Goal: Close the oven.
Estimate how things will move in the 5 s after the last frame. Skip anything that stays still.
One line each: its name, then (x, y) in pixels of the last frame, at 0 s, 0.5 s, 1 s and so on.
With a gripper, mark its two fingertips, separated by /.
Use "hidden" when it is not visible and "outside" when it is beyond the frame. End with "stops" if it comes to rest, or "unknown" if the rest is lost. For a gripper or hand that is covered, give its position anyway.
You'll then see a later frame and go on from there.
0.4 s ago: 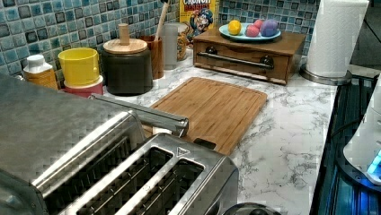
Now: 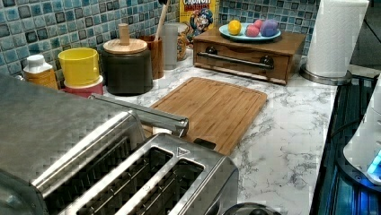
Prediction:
toaster oven door: (129, 126) (129, 126) (129, 126) (129, 126) (129, 126) (129, 126) (129, 126) (129, 126) (129, 126) (126, 123) (121, 117)
black robot gripper: outside outside outside (155, 85)/(159, 84) (151, 96)/(155, 97) (149, 110)/(153, 110) (146, 111)/(151, 112) (144, 111)/(149, 112) (142, 111)/(147, 113) (139, 106)/(144, 108) (135, 97)/(140, 99)

